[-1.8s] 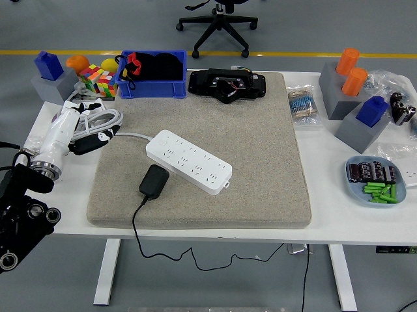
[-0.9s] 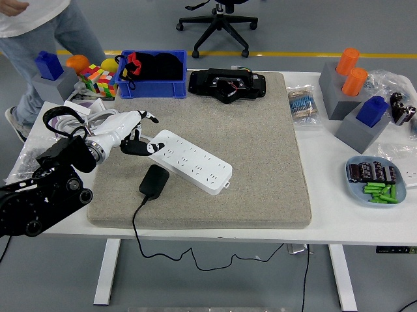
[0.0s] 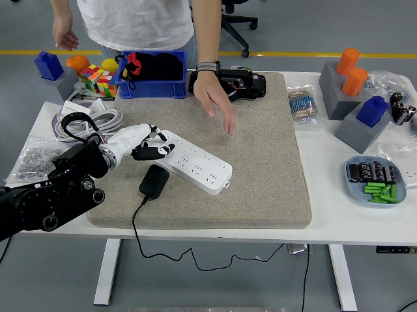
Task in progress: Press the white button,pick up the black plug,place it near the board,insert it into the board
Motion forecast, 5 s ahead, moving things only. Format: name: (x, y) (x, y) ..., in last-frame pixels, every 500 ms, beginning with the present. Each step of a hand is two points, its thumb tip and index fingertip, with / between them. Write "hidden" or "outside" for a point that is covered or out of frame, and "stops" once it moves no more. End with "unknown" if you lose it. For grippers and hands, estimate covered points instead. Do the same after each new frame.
white and black robot hand: (174, 146)/(166, 140) (174, 147)/(166, 141) (171, 148)/(164, 142) (177, 137)/(170, 131) (170, 134)/(162, 125) (155, 165)/(148, 141) (157, 187)/(146, 152) (167, 186)/(149, 150) (167, 192)/(148, 162) stops
human hand on the left: (78, 39)/(76, 47) (105, 36)/(103, 44) (115, 39)/(113, 47) (122, 46)/(119, 54) (130, 58)/(125, 66) (134, 65)/(128, 73) stops
human hand on the right: (212, 115)/(226, 130) (212, 148)/(235, 163) (210, 154)/(232, 169) stops

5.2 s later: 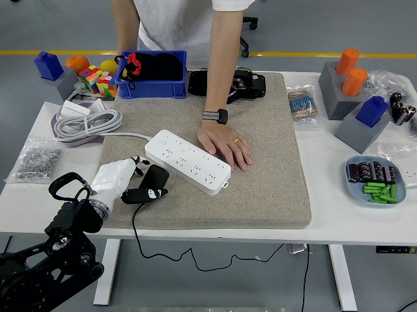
black power plug: (154, 181) (154, 181) (152, 180) (158, 171) (164, 157) (164, 150) (162, 150) (159, 151) (158, 153) (160, 154) (161, 155)
white and black robot hand: (167, 191)/(149, 162) (164, 192)/(149, 167) (162, 193)/(148, 168) (167, 184)/(153, 160) (172, 172)/(157, 147) (173, 163)/(158, 140) (169, 163)/(156, 139) (166, 165)/(153, 142) (165, 166)/(152, 143) (168, 168)/(153, 145) (172, 169)/(154, 143)

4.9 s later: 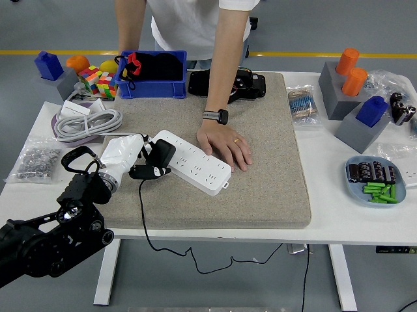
white and black robot hand: (171, 170)/(154, 145) (175, 165)/(156, 136) (177, 157)/(152, 127) (162, 159)/(145, 124) (165, 153)/(152, 112) (169, 164)/(157, 125) (171, 176)/(156, 141) (175, 178)/(158, 142) (181, 177)/(165, 141) stops

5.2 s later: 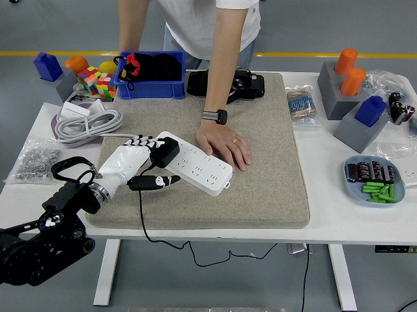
white and black robot hand: (180, 178)/(164, 142) (177, 162)/(164, 131) (154, 143)/(140, 112) (128, 121)/(107, 97) (100, 105)/(76, 85) (84, 98)/(59, 82) (73, 95)/(47, 81) (69, 95)/(44, 83) (68, 95)/(43, 82) (68, 96)/(44, 84) (68, 96)/(41, 80)
human hand on the left: (134, 66)/(128, 74) (105, 38)/(112, 52) outside outside outside outside outside outside outside outside outside
human hand on the right: (209, 155)/(235, 170) (209, 154)/(235, 165) (149, 44)/(165, 54) (93, 8)/(102, 12) outside outside outside outside outside outside outside

